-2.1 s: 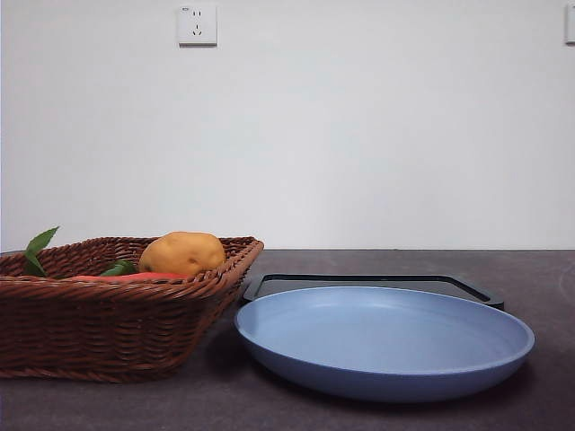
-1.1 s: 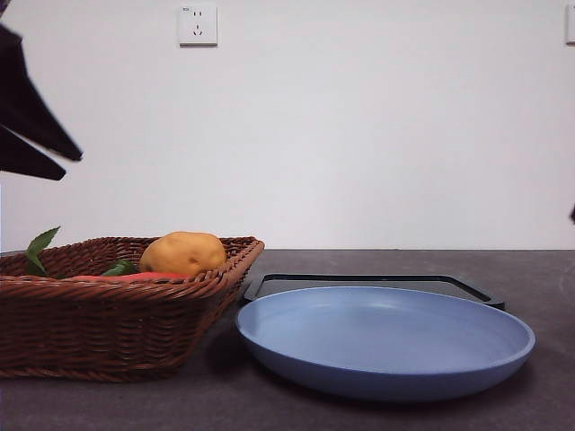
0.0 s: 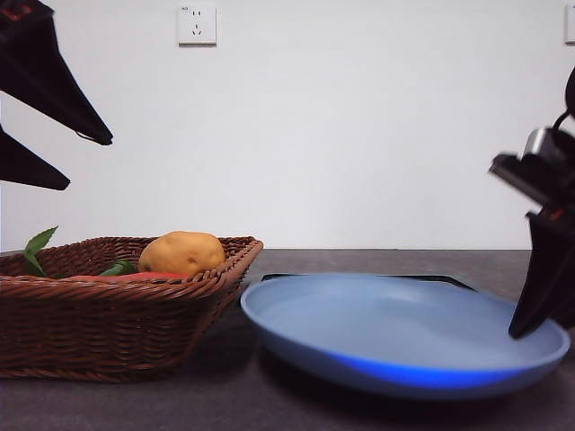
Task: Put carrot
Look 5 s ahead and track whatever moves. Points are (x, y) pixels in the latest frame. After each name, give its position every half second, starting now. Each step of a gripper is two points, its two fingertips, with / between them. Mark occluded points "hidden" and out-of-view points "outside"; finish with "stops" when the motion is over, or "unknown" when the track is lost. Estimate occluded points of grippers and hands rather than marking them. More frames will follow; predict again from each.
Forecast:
blue plate: (405, 335) (412, 236) (413, 222) (411, 239) (404, 256) (408, 271) (396, 274) (379, 271) (380, 278) stops
carrot with green leaves: (110, 283) (110, 283) (119, 240) (201, 64) (331, 135) (381, 247) (386, 257) (373, 259) (374, 266) stops
left gripper: (111, 140)/(68, 184) (154, 212)/(115, 217) (156, 248)/(128, 238) (258, 56)/(217, 46) (389, 123)/(335, 118) (368, 156)/(320, 148) (266, 18)/(229, 0) outside outside (178, 21)/(142, 0) outside
right gripper: (513, 335)/(530, 351) (518, 241)/(534, 258) (520, 228)/(536, 245) (521, 244)/(537, 260) (517, 257)/(534, 273) (520, 269)/(536, 284) (489, 271)/(501, 280) (447, 266)/(463, 276) (463, 208)/(482, 217) (497, 98)/(505, 97) (494, 23)/(500, 24)

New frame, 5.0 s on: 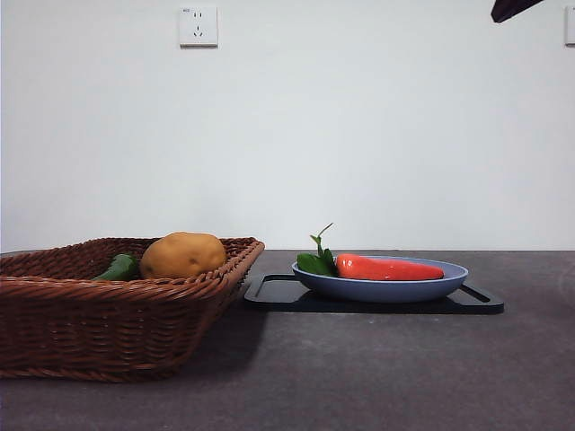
right gripper: (494, 20)/(500, 22) (526, 93)/(530, 98) (530, 109)/(534, 115) (530, 109)/(534, 115) (530, 109)/(534, 115) (530, 109)/(534, 115) (530, 109)/(534, 115) (530, 109)/(534, 115) outside outside outside

